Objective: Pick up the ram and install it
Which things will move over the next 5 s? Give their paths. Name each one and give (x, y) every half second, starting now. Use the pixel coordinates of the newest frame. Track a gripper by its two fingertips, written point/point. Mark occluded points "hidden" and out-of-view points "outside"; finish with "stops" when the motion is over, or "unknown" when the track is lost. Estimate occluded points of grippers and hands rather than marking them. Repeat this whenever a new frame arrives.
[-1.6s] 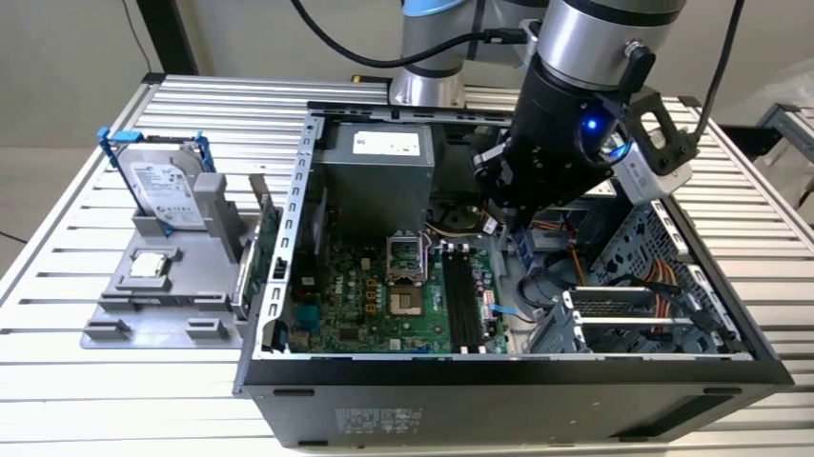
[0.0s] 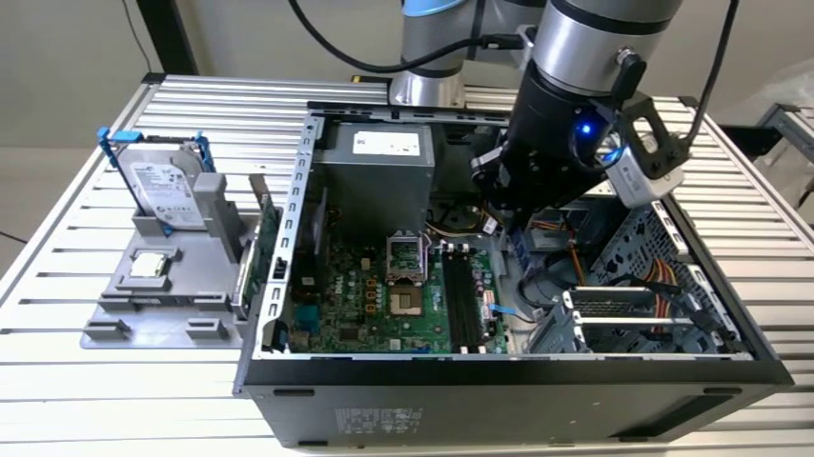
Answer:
RAM stick: (519, 246) (518, 247) (516, 248) (515, 249) (513, 251) (513, 253) (512, 253) stops

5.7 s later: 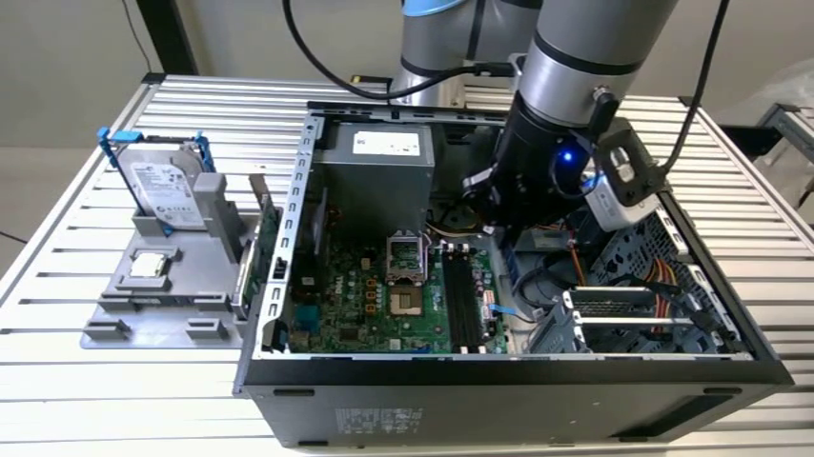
RAM stick: (506, 260) (505, 263) (503, 266) (501, 270) (500, 275) (499, 276) (499, 277) (498, 279) (496, 283) (493, 287) (491, 291)
gripper: (504, 243)/(504, 243) (503, 245)/(503, 245) (503, 248)/(503, 248) (501, 254)/(501, 254) (501, 259)/(501, 259) (500, 263)/(500, 263) (500, 263)/(500, 263) (499, 264)/(499, 264) (497, 269)/(497, 269) (496, 273)/(496, 273) (494, 278)/(494, 278)

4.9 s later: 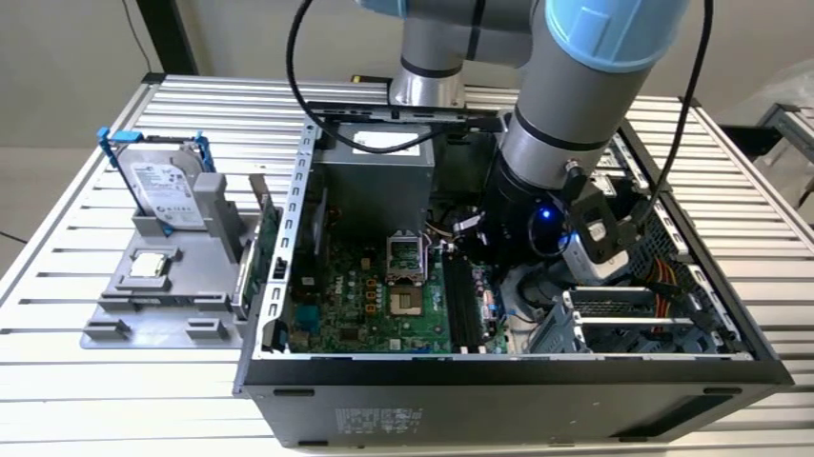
RAM stick: (491, 291) (490, 292) (488, 294) (487, 296) (485, 297) (483, 299) stops
gripper: (494, 277)/(494, 277) (493, 281)/(493, 281) (492, 283)/(492, 283) (489, 284)/(489, 284) (487, 286)/(487, 286) (485, 287)/(485, 287) (482, 289)/(482, 289) stops

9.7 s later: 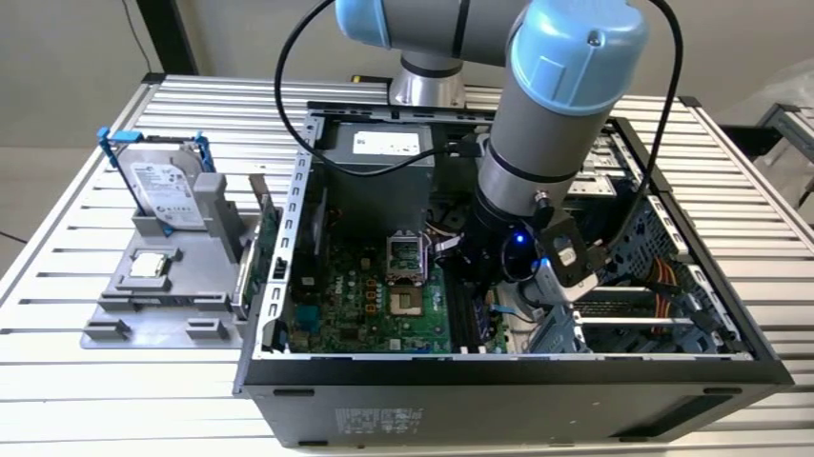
gripper: (477, 293)/(477, 293) (476, 294)/(476, 294) (476, 295)/(476, 295) (476, 295)/(476, 295) (476, 296)/(476, 296) (512, 290)/(443, 290) (514, 286)/(444, 287) (518, 278)/(446, 278) (488, 281)/(474, 281) (480, 282)/(480, 282) (480, 282)/(480, 282)

